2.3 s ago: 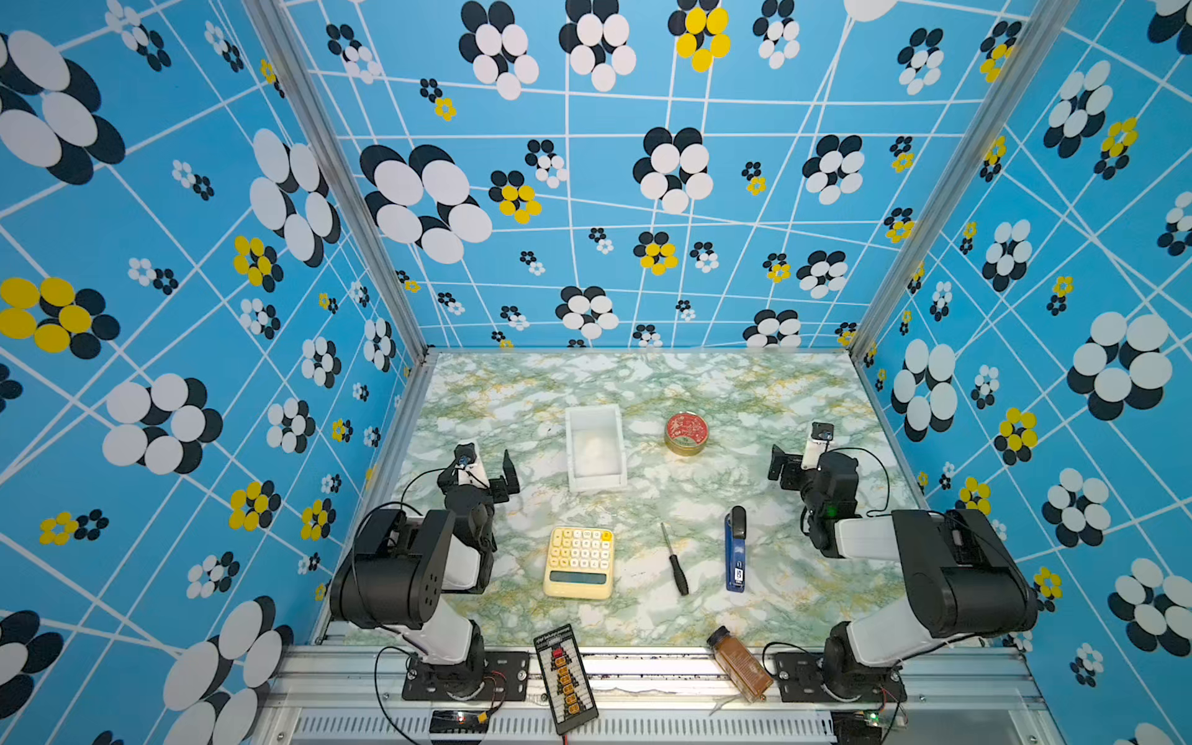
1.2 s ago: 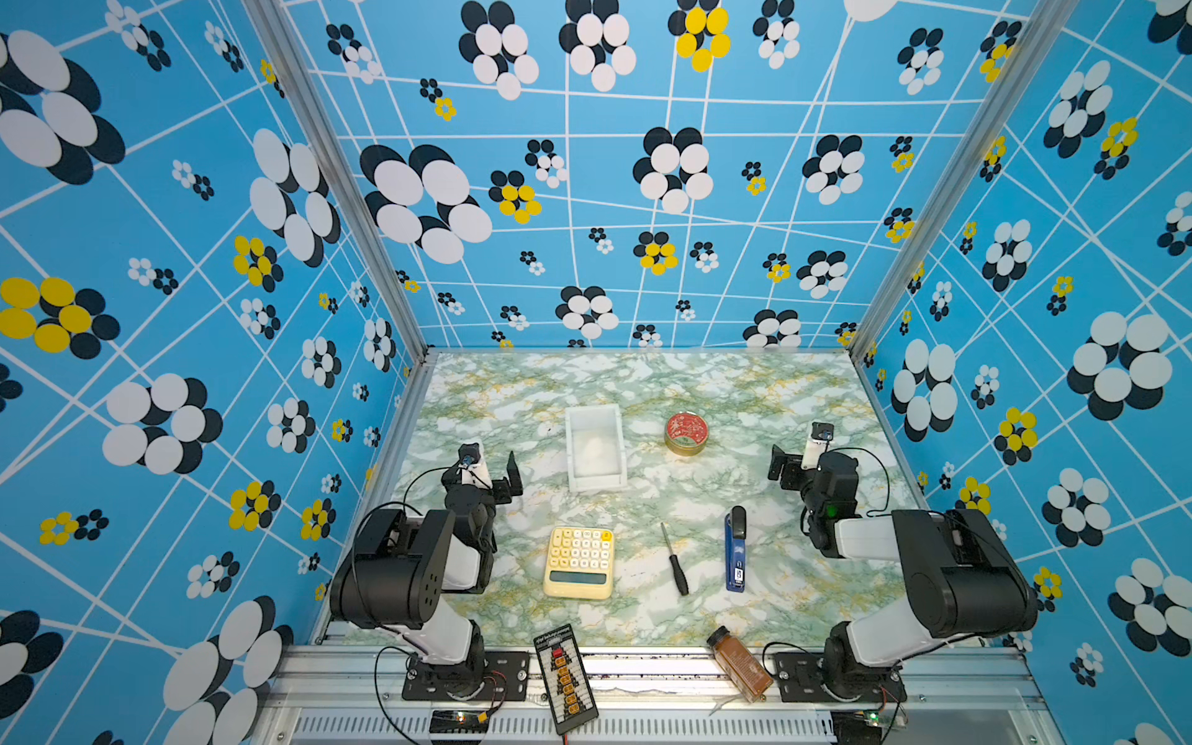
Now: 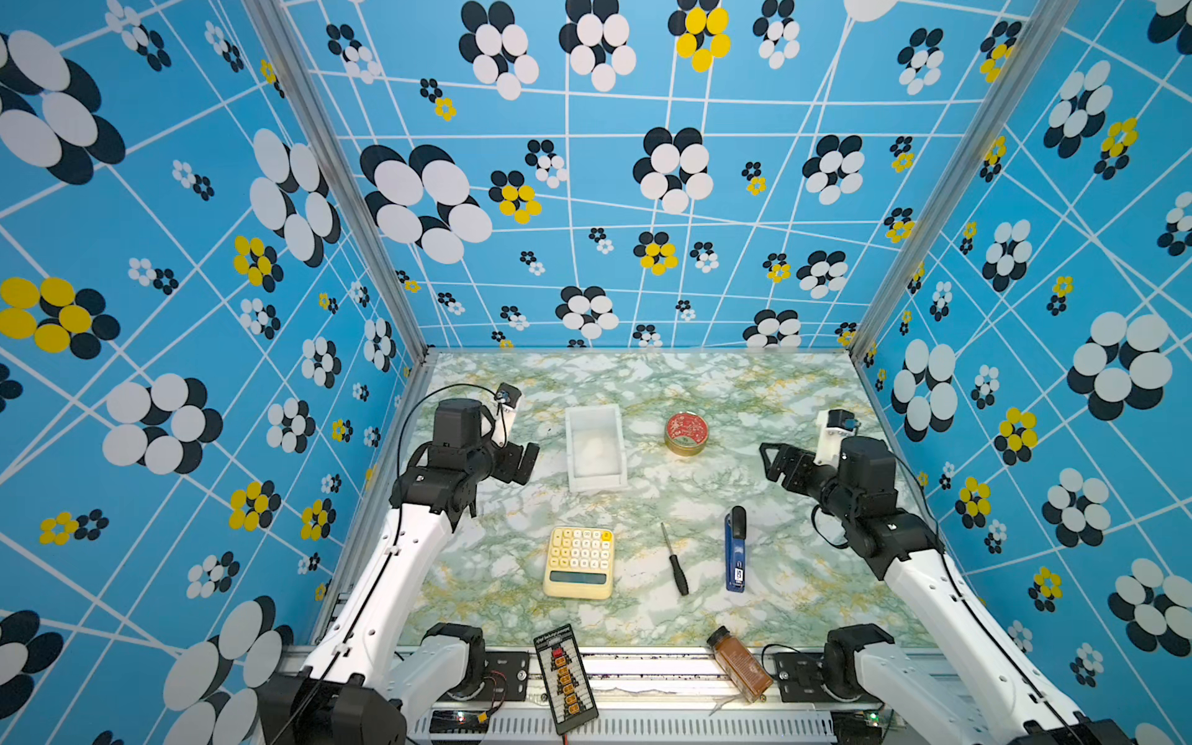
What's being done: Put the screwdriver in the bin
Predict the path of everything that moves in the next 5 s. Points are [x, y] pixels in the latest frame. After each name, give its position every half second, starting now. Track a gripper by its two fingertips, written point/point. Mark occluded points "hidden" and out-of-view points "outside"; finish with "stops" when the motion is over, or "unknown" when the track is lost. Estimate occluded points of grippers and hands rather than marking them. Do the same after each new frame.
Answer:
left gripper: [536, 445]/[501, 440] [555, 457]/[519, 446] [559, 457]/[523, 446] [560, 455]/[525, 444] [562, 454]/[527, 443] [561, 451]/[526, 440] [554, 472]/[522, 457] [548, 487]/[518, 469] [545, 483]/[515, 466] stops
right gripper: [762, 445]/[790, 447] [700, 534]/[723, 526] [667, 569]/[691, 561] [663, 575]/[685, 568] [671, 574]/[682, 571] [674, 569]/[683, 567] [655, 524]/[664, 521] [626, 480]/[636, 476] [596, 455]/[605, 451] stops

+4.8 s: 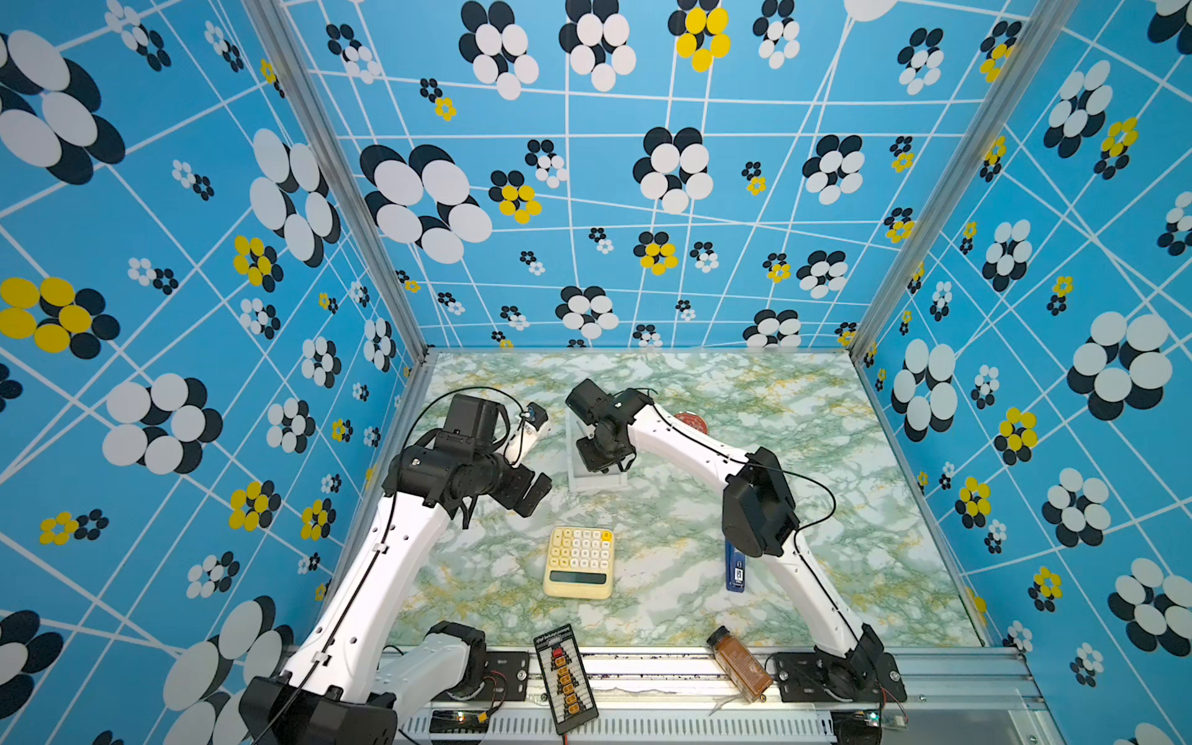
left gripper: [549, 477]/[518, 460] [551, 477]/[520, 460] [550, 474]/[518, 458] [547, 468]/[514, 456] [544, 461]/[510, 453] [541, 454]/[506, 449] [520, 445]/[485, 445] [497, 436]/[463, 442] [494, 437]/[460, 445] [511, 453]/[476, 457] [512, 449]/[479, 450]
right gripper: [589, 456]/[598, 453] [585, 460]/[607, 453] [583, 458]/[609, 451] [614, 456]/[642, 449] [653, 453]/[683, 447] [692, 449]/[724, 446] [738, 443]/[770, 444] [782, 437]/[816, 443] [807, 437]/[838, 446] [805, 455]/[836, 463] [793, 456]/[825, 462]

